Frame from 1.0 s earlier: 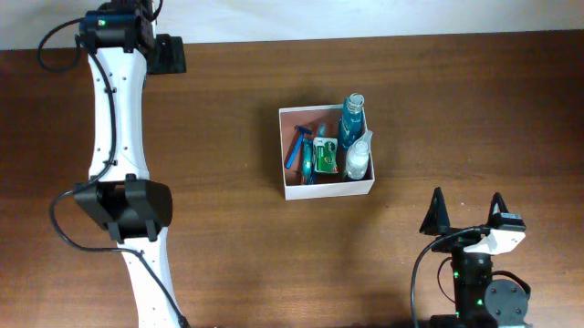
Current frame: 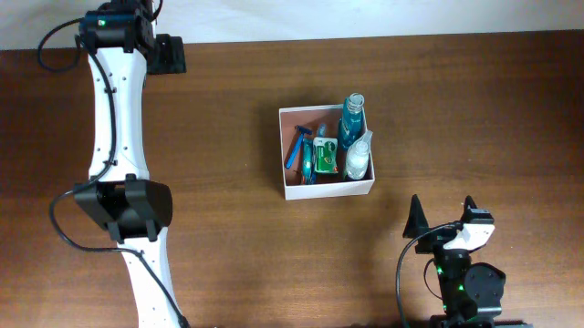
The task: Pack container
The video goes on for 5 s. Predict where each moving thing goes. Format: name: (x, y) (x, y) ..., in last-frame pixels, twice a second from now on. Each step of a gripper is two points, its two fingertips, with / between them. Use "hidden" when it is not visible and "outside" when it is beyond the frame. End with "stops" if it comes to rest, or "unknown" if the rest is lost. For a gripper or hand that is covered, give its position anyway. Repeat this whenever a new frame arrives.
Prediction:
robot's left gripper: (128, 68)/(175, 64) (128, 68)/(175, 64) (128, 68)/(175, 64) (128, 68)/(175, 64) (123, 72)/(170, 69) (120, 80)/(170, 77) (129, 147)/(179, 142) (139, 190)/(189, 187) (144, 202)/(194, 200) (149, 209)/(198, 210) (144, 209)/(194, 209)

